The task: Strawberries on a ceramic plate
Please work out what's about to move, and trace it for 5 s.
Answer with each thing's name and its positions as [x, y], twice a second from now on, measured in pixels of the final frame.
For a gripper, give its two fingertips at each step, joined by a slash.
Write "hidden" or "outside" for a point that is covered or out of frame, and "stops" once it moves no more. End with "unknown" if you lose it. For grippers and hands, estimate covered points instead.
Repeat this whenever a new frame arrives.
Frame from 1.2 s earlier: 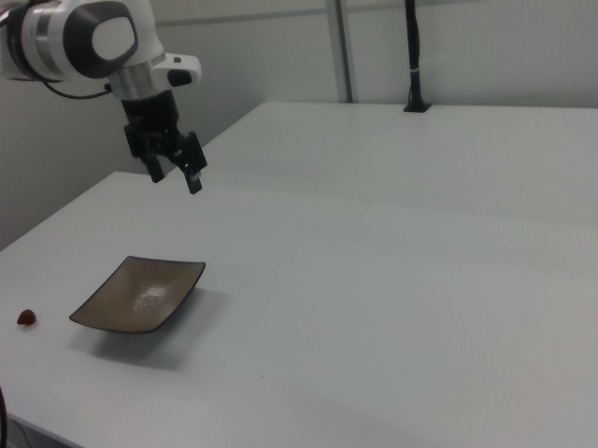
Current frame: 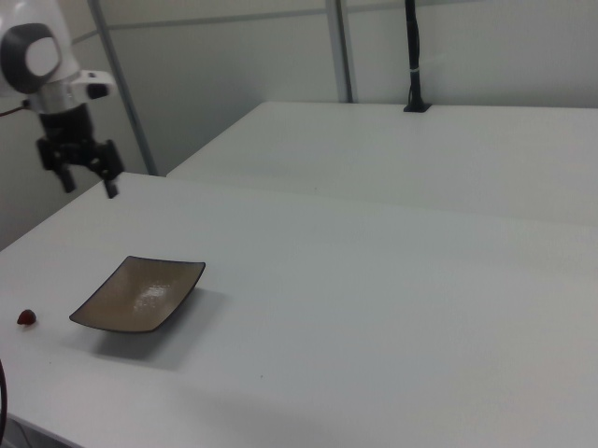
red strawberry: [26, 317] [26, 317] [26, 317] [26, 317] [26, 317] [26, 317] [28, 314] [30, 310] [32, 305] [54, 271] [76, 237]
gripper: [115, 196]/[75, 191] [39, 218]/outside [12, 254]/outside [17, 278]/outside [27, 297]/outside [40, 309]/outside [45, 320]/[16, 324] [38, 322]/[26, 323] [39, 310]/[26, 311] [36, 263]/[24, 263] [54, 223]/[42, 223]

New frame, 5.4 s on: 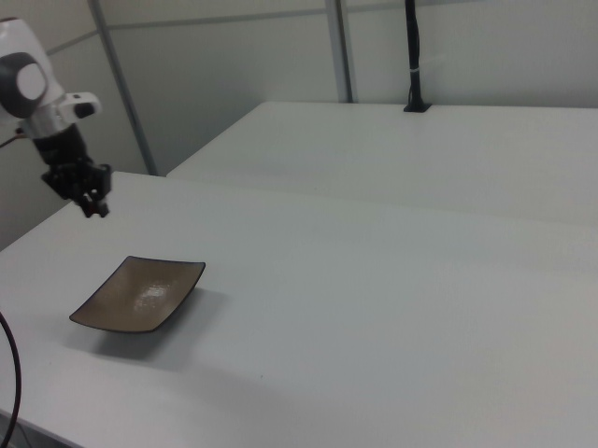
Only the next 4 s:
red strawberry: [94, 210] [114, 236] [133, 261] [148, 284] [139, 294] [138, 299] stops
gripper: [103, 215]/[91, 215] [143, 230]/[131, 230] [153, 269]/[140, 268] [157, 292]/[145, 291] [159, 290]/[131, 289] [157, 250]/[118, 249] [174, 203]/[134, 200] [216, 198]/[178, 191] [227, 193]/[190, 187]

